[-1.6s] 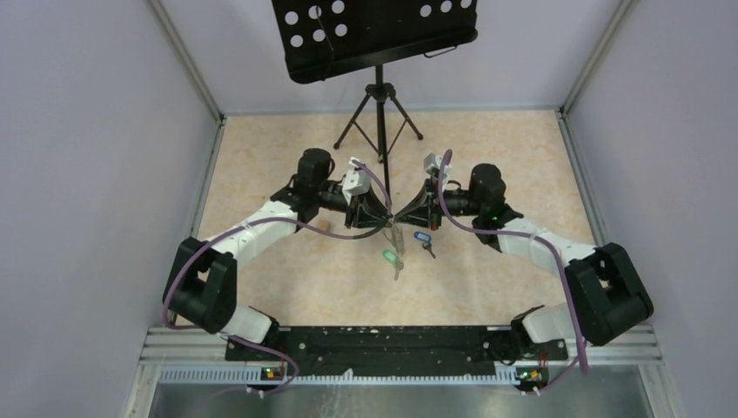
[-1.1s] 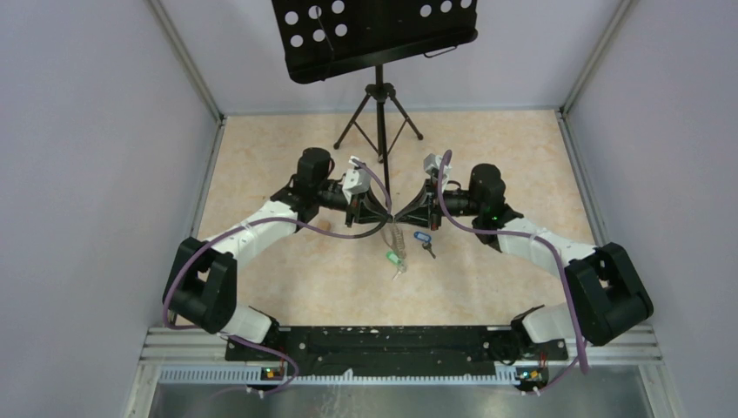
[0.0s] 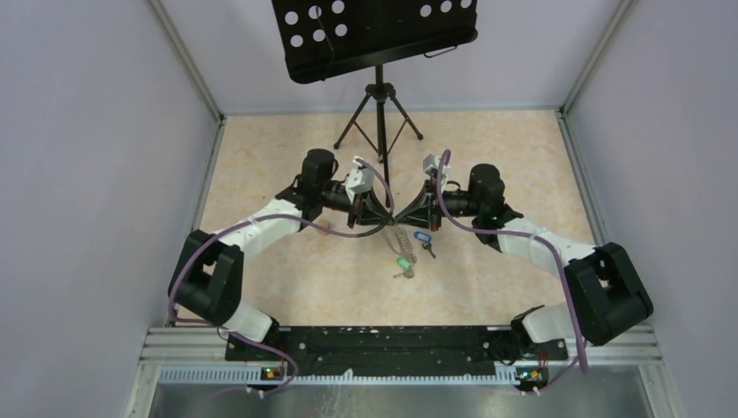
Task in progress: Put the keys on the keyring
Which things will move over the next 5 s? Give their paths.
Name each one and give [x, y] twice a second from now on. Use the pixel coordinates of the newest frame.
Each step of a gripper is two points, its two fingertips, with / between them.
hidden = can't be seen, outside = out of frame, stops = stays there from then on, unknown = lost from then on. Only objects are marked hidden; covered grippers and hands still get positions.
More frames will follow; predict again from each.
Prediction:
large metal keyring plate: [399, 239] [394, 232] [388, 232] [384, 234] [382, 230] [380, 225] stops
key with green tag: [404, 268] [399, 259] [402, 254] [403, 253] [401, 248] stops
robot's left gripper: [395, 222]/[395, 222] [394, 217]/[394, 217] [393, 216]/[393, 216] [394, 219]/[394, 219] [394, 219]/[394, 219] [364, 213]/[371, 235] [339, 202]/[356, 221] [355, 193]/[367, 206] [365, 194]/[372, 201] [371, 196]/[372, 197] [372, 198]/[372, 198]
robot's right gripper: [394, 218]/[394, 218] [394, 214]/[395, 213] [396, 216]/[397, 210] [396, 219]/[396, 214] [397, 220]/[397, 219] [401, 223]/[406, 200] [412, 206]/[425, 181] [414, 203]/[429, 179] [411, 209]/[425, 186] stops

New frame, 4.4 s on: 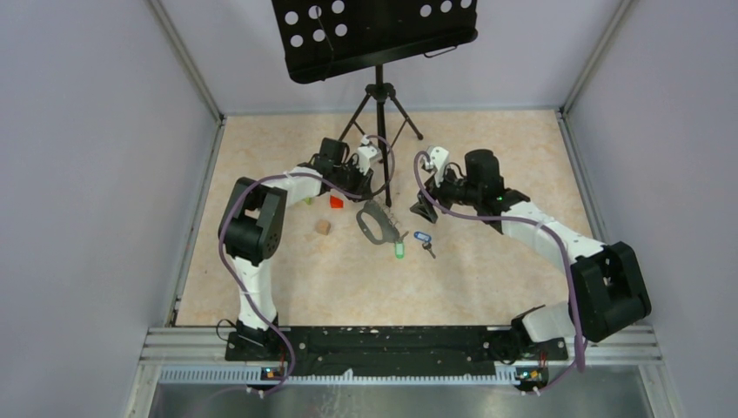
large metal keyring plate: [377, 223] [377, 222] [377, 221] [378, 223] [383, 238] [385, 253] [381, 261] [382, 252] stops
key with green tag: [400, 246] [401, 246] [401, 247] [400, 250] [394, 265] [386, 287] [379, 299] [377, 284] [378, 276] stops
robot's left gripper: [371, 195]/[372, 197] [372, 198]/[372, 198] [372, 197]/[372, 197] [375, 193]/[375, 193] [380, 216]/[380, 216] [378, 240]/[378, 240] [377, 247]/[377, 247] [381, 247]/[381, 247] [386, 235]/[386, 235] stops
robot's right gripper: [411, 208]/[424, 185] [410, 212]/[422, 190] [410, 214]/[421, 192] [409, 204]/[421, 180] [407, 214]/[410, 189] [396, 240]/[394, 224] [392, 246]/[390, 233] [391, 246]/[389, 235] [392, 244]/[391, 236] [390, 238]/[389, 231] [391, 238]/[390, 230]

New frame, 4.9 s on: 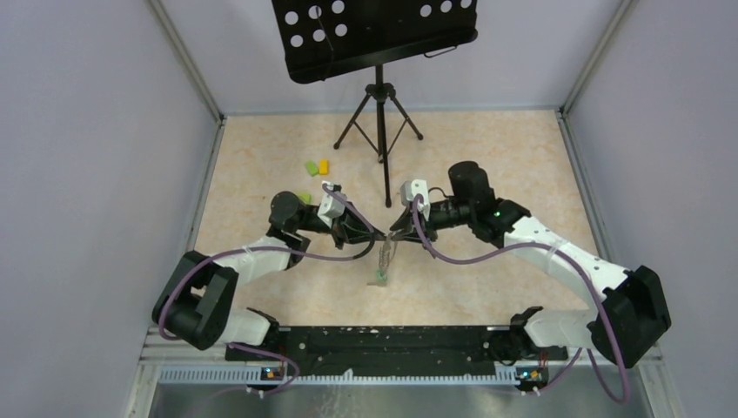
robot's left gripper: [387, 237]/[387, 237] [386, 235]/[386, 235] [387, 235]/[387, 235] [387, 235]/[387, 235] [387, 231]/[386, 236] [389, 218]/[388, 231] [391, 217]/[390, 229] [394, 220]/[393, 226] stops
robot's right gripper: [390, 238]/[389, 230] [392, 239]/[391, 230] [390, 239]/[390, 232] [388, 237]/[387, 235] [387, 231]/[387, 230] [390, 226]/[390, 226] [393, 229]/[393, 228] [394, 228]/[394, 228] [394, 228]/[394, 227] [397, 222]/[398, 213] [398, 226]/[398, 214]

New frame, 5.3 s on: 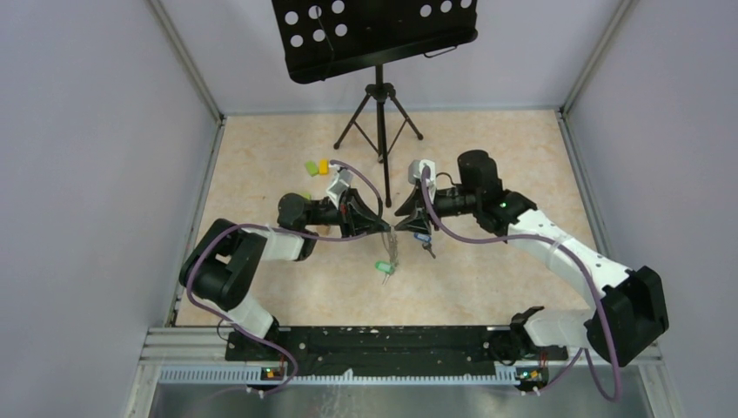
robot's left gripper: [391, 227]/[391, 227] [390, 226]/[390, 226] [390, 226]/[390, 226] [390, 225]/[390, 225] [390, 203]/[390, 222] [393, 212]/[393, 222] [395, 214]/[395, 220] [396, 216]/[396, 222] stops

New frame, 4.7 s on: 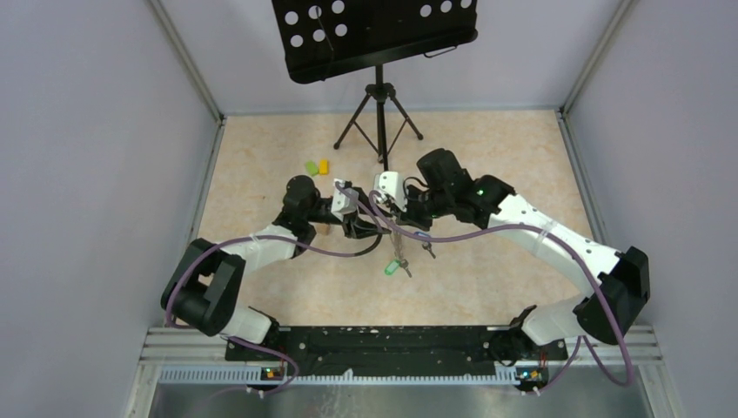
key with green tag: [397, 268] [395, 268] [393, 268] [388, 270] [381, 274] [382, 274] [387, 274] [389, 272] [389, 262] [394, 258] [402, 263]

